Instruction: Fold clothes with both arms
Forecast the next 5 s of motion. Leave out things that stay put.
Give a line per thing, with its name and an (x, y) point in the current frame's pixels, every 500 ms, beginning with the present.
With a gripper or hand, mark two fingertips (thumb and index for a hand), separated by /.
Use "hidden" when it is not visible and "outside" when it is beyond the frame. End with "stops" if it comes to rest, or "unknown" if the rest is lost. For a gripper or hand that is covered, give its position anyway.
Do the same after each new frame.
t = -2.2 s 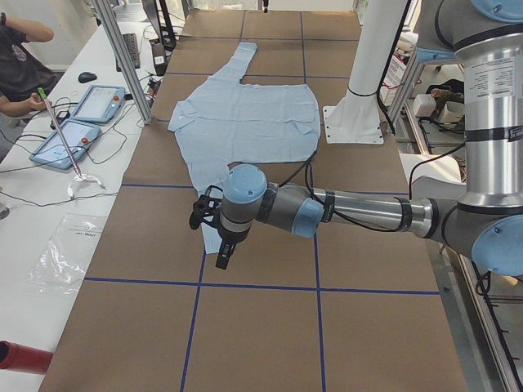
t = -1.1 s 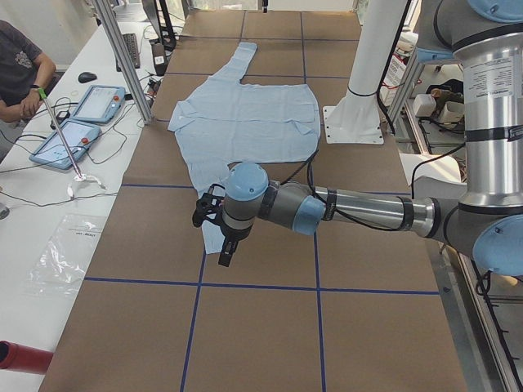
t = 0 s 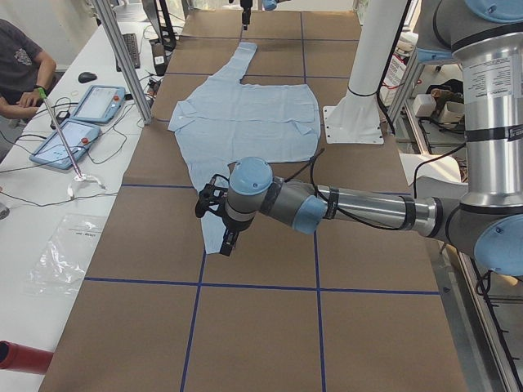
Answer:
human hand on the left: (36, 107)/(38, 112) (37, 107)/(39, 112) (38, 107)/(39, 112) (38, 107)/(39, 111) (38, 106)/(39, 111) (38, 106)/(39, 111) (46, 97)/(48, 102) (56, 86)/(59, 91) (65, 76)/(69, 80) stops
human hand on the right: (22, 100)/(19, 107) (24, 85)/(26, 92) (28, 72)/(34, 79) (51, 80)/(55, 87) (67, 85)/(70, 92) (49, 75)/(54, 83) (51, 74)/(56, 80) (58, 74)/(62, 79) (64, 74)/(68, 78) stops
robot's left gripper: (226, 250)/(235, 224) (226, 250)/(235, 223) (226, 249)/(235, 222) (226, 249)/(235, 222) (225, 248)/(234, 221) (225, 248)/(234, 221) (224, 245)/(233, 218) (223, 242)/(233, 215) (222, 239)/(232, 213) (221, 236)/(232, 210) (220, 235)/(231, 209)
robot's right gripper: (246, 29)/(249, 24) (243, 38)/(246, 32) (243, 43)/(245, 37) (241, 45)/(244, 39) (243, 45)/(244, 42) (243, 43)/(243, 43) (240, 42)/(240, 42) (236, 41)/(236, 41) (225, 62)/(225, 62) (212, 89)/(212, 89) (213, 106)/(213, 106)

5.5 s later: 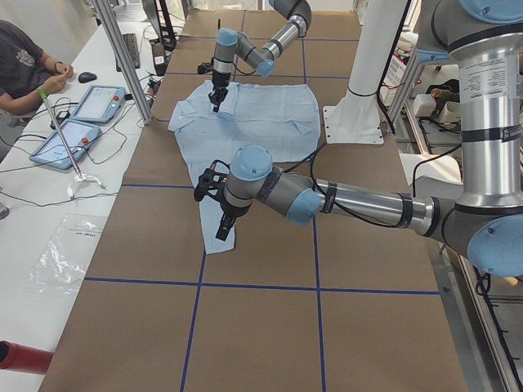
robot's left gripper: (221, 235)/(232, 210) (220, 231)/(229, 207) (214, 244)/(219, 222) (223, 251)/(225, 230) (228, 251)/(230, 234) (231, 251)/(232, 240) (233, 249)/(233, 249) (229, 219)/(229, 219) (218, 154)/(218, 154) (230, 105)/(230, 105) (238, 90)/(238, 90)
robot's right gripper: (216, 112)/(216, 111) (214, 117)/(221, 113) (212, 109)/(223, 105) (216, 98)/(227, 94) (216, 94)/(227, 91) (216, 92)/(228, 89) (214, 89)/(226, 86) (213, 81)/(225, 78) (222, 66)/(231, 62) (231, 59)/(238, 53) (232, 58)/(239, 52)

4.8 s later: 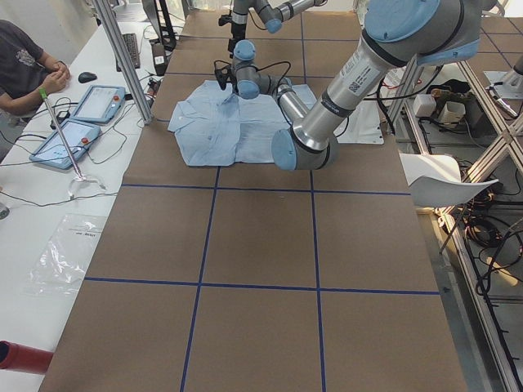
robot's left gripper: (235, 93)/(235, 93) (240, 88)/(240, 88) (244, 88)/(239, 73) (253, 96)/(249, 79) (258, 109)/(259, 91) (260, 110)/(261, 92) (259, 111)/(260, 93) (259, 112)/(260, 94) (258, 112)/(259, 94) (273, 126)/(271, 108) (302, 147)/(297, 131)
robot's right gripper: (232, 58)/(239, 52) (232, 58)/(239, 52) (235, 56)/(242, 51) (259, 63)/(267, 58) (285, 74)/(294, 69) (297, 80)/(307, 75) (299, 87)/(308, 82) (301, 88)/(309, 83) (304, 87)/(306, 85) (307, 83)/(307, 83) (307, 80)/(307, 80)

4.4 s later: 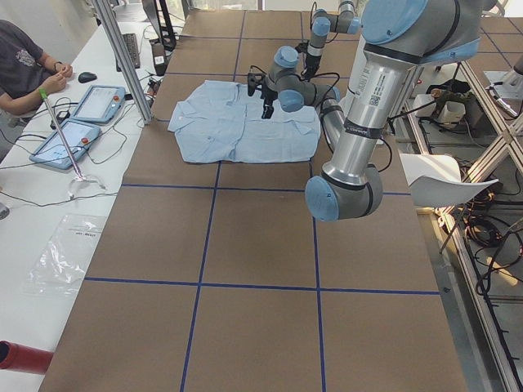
light blue long-sleeved shirt: (245, 123) (245, 123) (245, 122) (245, 122) (245, 122) (245, 122) (245, 121) (243, 119) (240, 118) (233, 119) (227, 120)
robot's left gripper: (265, 120)/(264, 101) (296, 143)/(291, 126) (313, 153)/(307, 140) (315, 157)/(309, 146) (313, 160)/(309, 150) (310, 159)/(308, 155) (309, 156)/(309, 156) (314, 137)/(314, 137) (308, 120)/(308, 120) (283, 111)/(283, 111) (253, 115)/(253, 115)
robot's right gripper: (307, 84)/(307, 84) (307, 81)/(307, 81) (307, 80)/(307, 80) (307, 80)/(307, 80) (307, 80)/(307, 80) (307, 80)/(307, 80) (307, 79)/(307, 79) (308, 74)/(308, 74) (301, 64)/(301, 64) (284, 57)/(284, 57) (265, 54)/(265, 54)

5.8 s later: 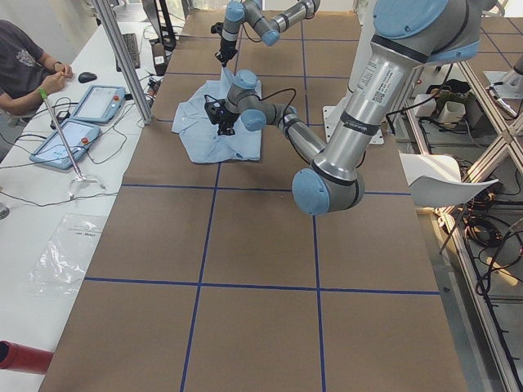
light blue long-sleeved shirt: (220, 122) (219, 122) (218, 122) (217, 122) (217, 122) (217, 122) (217, 122) (217, 122) (218, 122) (224, 119) (247, 112)
robot's left gripper: (220, 134)/(220, 134) (206, 147)/(206, 147) (200, 151)/(200, 151) (196, 153)/(196, 153) (193, 155)/(193, 155) (189, 152)/(187, 147) (189, 148)/(186, 142) (189, 148)/(187, 143) (190, 149)/(187, 144) (191, 144)/(189, 138) (210, 123)/(208, 116)
robot's right gripper: (225, 66)/(225, 66) (213, 73)/(214, 73) (210, 76)/(210, 76) (210, 76)/(210, 76) (208, 77)/(211, 76) (212, 76)/(223, 71) (238, 79)/(250, 75) (246, 84)/(257, 80) (251, 84)/(253, 84) (263, 74)/(263, 74) (301, 66)/(302, 65)

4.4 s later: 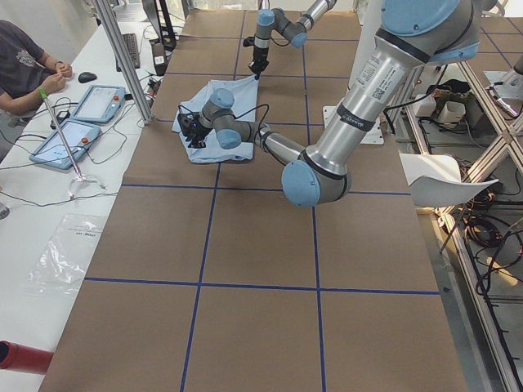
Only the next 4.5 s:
light blue long-sleeved shirt: (219, 121) (242, 114) (264, 107) (287, 100) (287, 100) (287, 100) (287, 100) (287, 100) (283, 102) (270, 108)
robot's left gripper: (190, 147)/(188, 141) (204, 128)/(202, 122) (234, 107)/(232, 101) (258, 112)/(255, 104) (277, 127)/(271, 115) (277, 134)/(272, 123) (277, 137)/(271, 127) (278, 139)/(273, 130) (272, 136)/(272, 136) (238, 133)/(237, 133)
robot's right gripper: (258, 78)/(258, 78) (291, 66)/(291, 66) (332, 68)/(332, 68) (335, 69)/(340, 62) (280, 63)/(292, 58) (251, 57)/(262, 54) (247, 58)/(259, 55) stops

